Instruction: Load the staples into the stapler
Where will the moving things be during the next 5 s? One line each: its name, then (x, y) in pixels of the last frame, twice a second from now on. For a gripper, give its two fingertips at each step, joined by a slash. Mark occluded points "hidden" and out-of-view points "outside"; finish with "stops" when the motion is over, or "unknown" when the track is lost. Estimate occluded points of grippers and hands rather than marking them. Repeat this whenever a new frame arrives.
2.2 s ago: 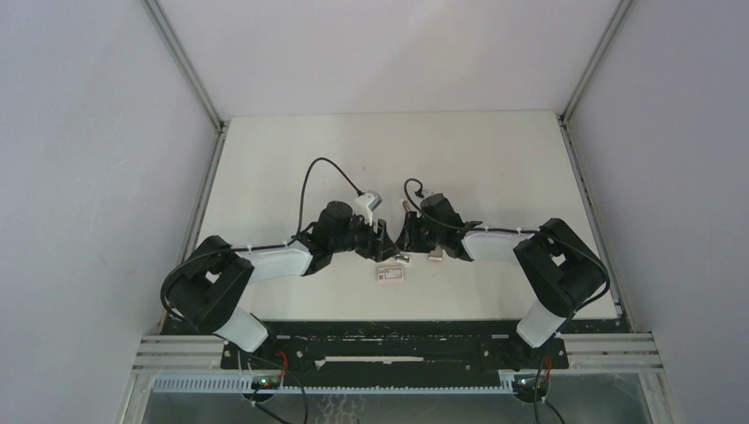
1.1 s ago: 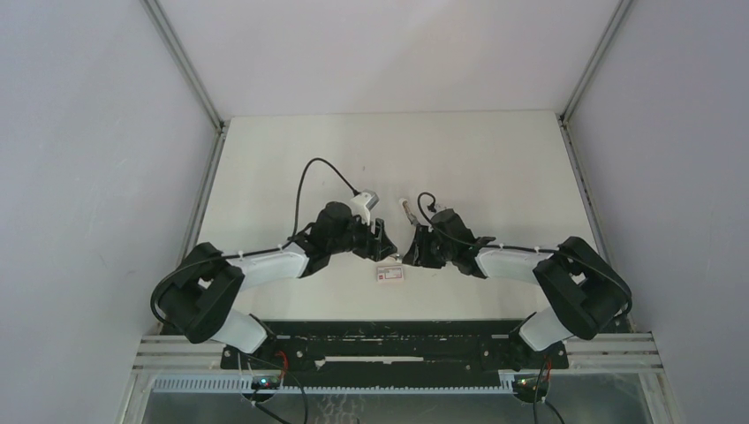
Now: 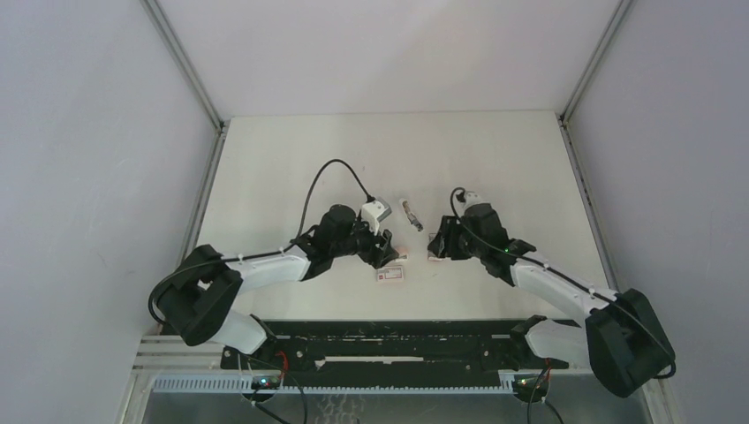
pink mini stapler: (398, 253) (398, 253) (399, 251) (402, 247) (411, 243) stops
robot's left gripper: (385, 241)/(398, 254) (387, 253)/(396, 267) (389, 252)/(397, 263) (394, 255)/(397, 259) (410, 249)/(414, 254) (414, 252)/(418, 256) (413, 252)/(417, 256) (407, 248)/(412, 252) (407, 248)/(415, 256) (409, 252)/(414, 257) (411, 256)/(416, 261)
robot's right gripper: (429, 247)/(441, 247) (437, 246)/(449, 246) (438, 247)/(450, 247) (430, 249)/(450, 250) (411, 238)/(427, 247) (416, 241)/(419, 243) (413, 240)/(419, 244) (412, 243)/(413, 244) (408, 243)/(412, 246) (404, 241)/(415, 248) (402, 238)/(414, 247)

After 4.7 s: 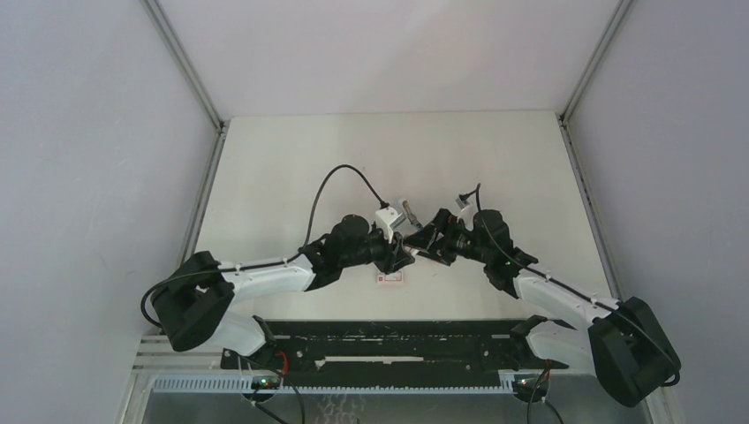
pink mini stapler: (413, 248) (412, 248) (412, 248) (413, 245) (413, 243) (405, 241) (365, 227) (358, 241) stops
robot's left gripper: (409, 253)/(414, 258) (411, 256)/(416, 260) (411, 254)/(416, 258) (409, 251)/(414, 256) (412, 248)/(418, 252) (410, 250)/(415, 255) (361, 239)/(367, 241) (345, 245)/(362, 251) (329, 231)/(349, 236) (324, 209)/(344, 211) (334, 210)/(351, 213)
robot's right gripper: (403, 242)/(416, 250) (398, 237)/(410, 245) (403, 239)/(410, 243) (404, 244)/(408, 246) (408, 240)/(414, 243) (415, 229)/(433, 237) (434, 230)/(459, 234) (434, 236)/(460, 239) (434, 237)/(461, 238) (416, 233)/(439, 226) (408, 226)/(427, 218)

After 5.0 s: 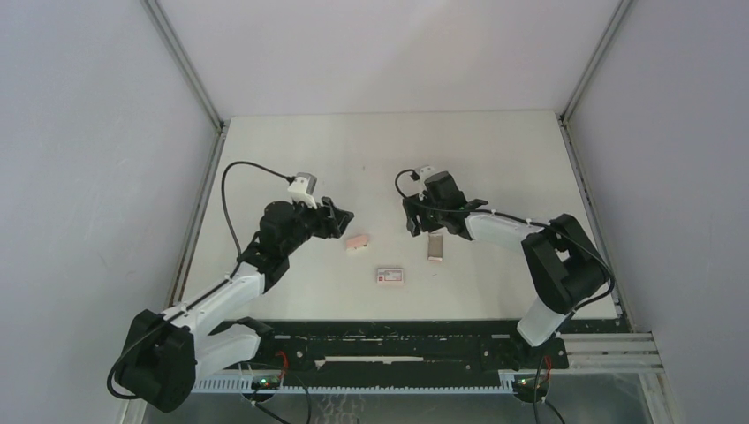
white mini stapler: hidden (411, 214) (398, 229) (390, 248) (391, 248) (390, 248) (391, 252) (392, 252) hidden (393, 250) (398, 250)
robot's left gripper: (334, 210)/(351, 213) (335, 215)/(352, 219) (345, 225)/(359, 230) (367, 238)/(380, 244) (370, 236)/(383, 242) (375, 236)/(388, 241) (379, 240)/(392, 245) (388, 243)/(400, 249) (395, 245)/(407, 252) (384, 235)/(396, 250) (390, 236)/(400, 252)
robot's right gripper: (408, 226)/(427, 219) (415, 229)/(424, 224) (404, 245)/(410, 241) (399, 262)/(405, 256) (400, 259)/(414, 255) (401, 264)/(413, 265) (402, 262)/(412, 263) (402, 260)/(409, 261) (402, 259)/(412, 260) (416, 248)/(433, 245) (431, 251)/(447, 250)

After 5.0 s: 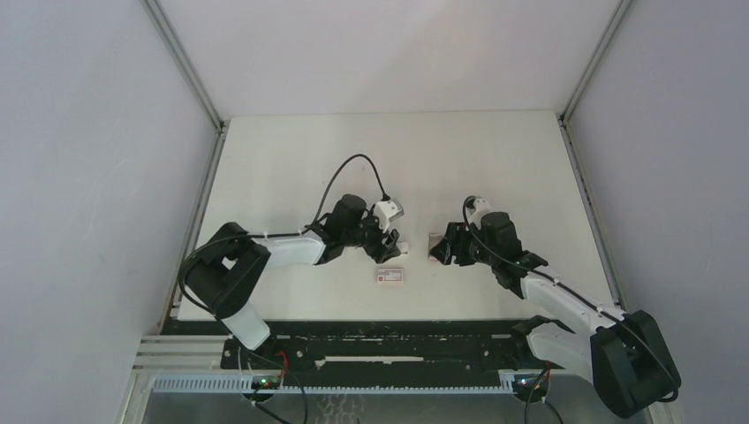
white mini stapler: (398, 249) (398, 249) (398, 249) (401, 249) (412, 248) (419, 249) (417, 251) (413, 251) (405, 247) (389, 229) (385, 234)
robot's left gripper: (390, 237)/(400, 252) (393, 249)/(399, 258) (394, 249)/(401, 258) (393, 255)/(397, 260) (407, 250)/(412, 255) (417, 254)/(422, 259) (415, 255)/(421, 260) (414, 255)/(419, 260) (397, 252)/(402, 257) (384, 232)/(390, 237) (377, 233)/(390, 243)
robot's right gripper: (431, 251)/(447, 249) (431, 253)/(446, 251) (436, 249)/(450, 248) (442, 240)/(467, 241) (438, 244)/(457, 253) (417, 247)/(431, 257) (413, 249)/(416, 251) (408, 243)/(420, 251) (422, 233)/(443, 240) (432, 240)/(458, 245) (433, 241)/(459, 246)

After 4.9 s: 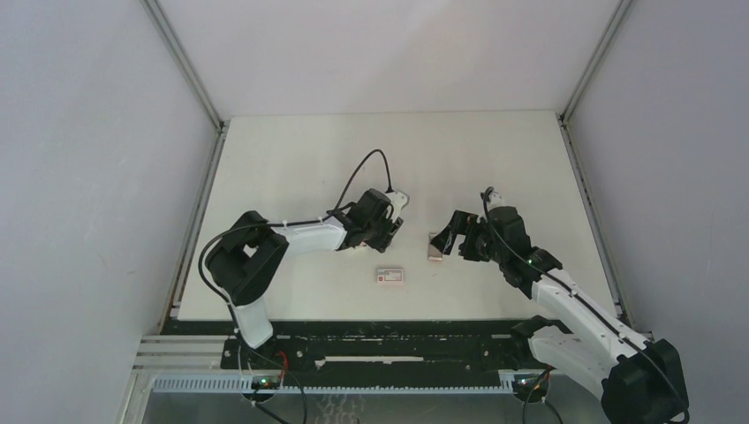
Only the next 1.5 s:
robot's left gripper: (378, 234)/(389, 242) (378, 218)/(394, 230) (255, 186)/(276, 178) (217, 231)/(242, 215)
robot's right gripper: (433, 241)/(459, 246) (426, 233)/(453, 236) (471, 185)/(502, 191) (506, 221)/(538, 231)

